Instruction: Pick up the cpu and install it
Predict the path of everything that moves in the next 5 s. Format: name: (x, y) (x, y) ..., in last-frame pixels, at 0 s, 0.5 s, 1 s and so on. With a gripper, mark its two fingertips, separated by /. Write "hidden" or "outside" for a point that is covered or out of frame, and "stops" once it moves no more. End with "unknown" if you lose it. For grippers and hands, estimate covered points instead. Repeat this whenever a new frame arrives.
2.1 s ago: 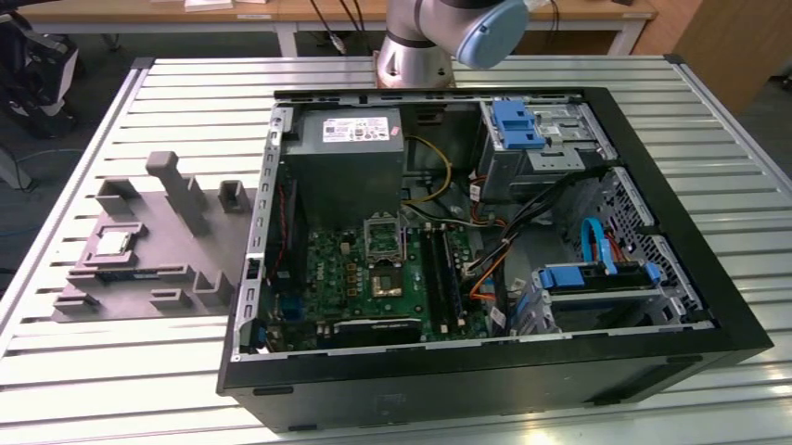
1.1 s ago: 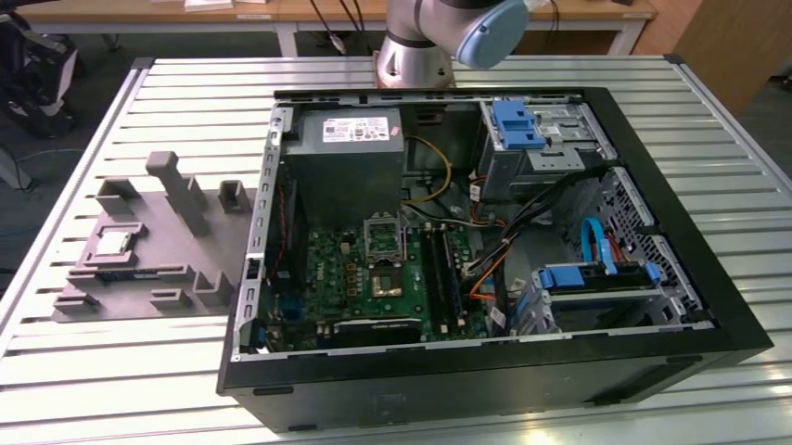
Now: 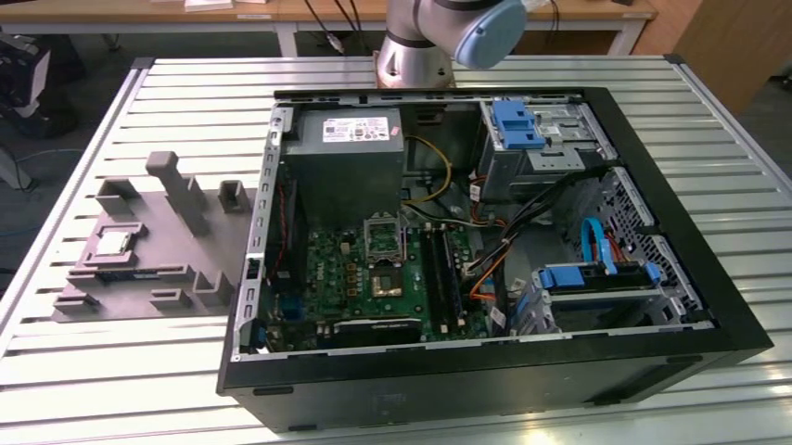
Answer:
gripper: (42, 139)/(42, 139) (32, 139)/(31, 139) (29, 139)/(29, 139) (29, 139)/(28, 139) (28, 139)/(27, 139) (37, 139)/(18, 140) (44, 138)/(8, 139) (51, 136)/outside stops

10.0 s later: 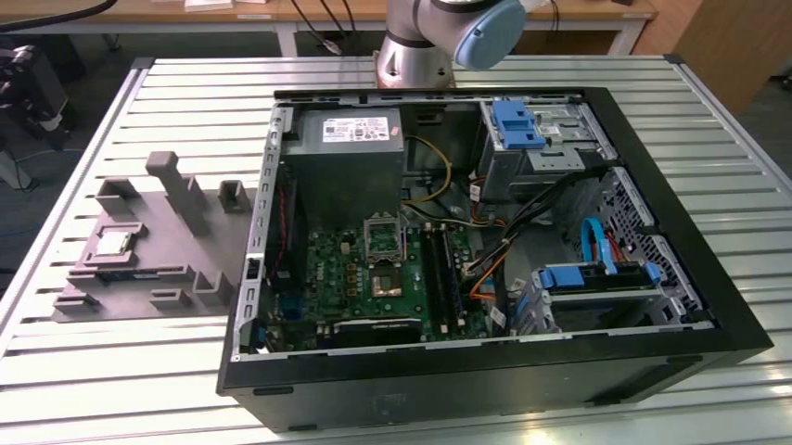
gripper: (64, 151)/(10, 154) (65, 152)/(11, 155) (65, 152)/(11, 155) (65, 152)/(11, 155) (69, 156)/(16, 159) (73, 161)/(21, 164) (76, 165)/(24, 168) (79, 168)/(28, 171) stops

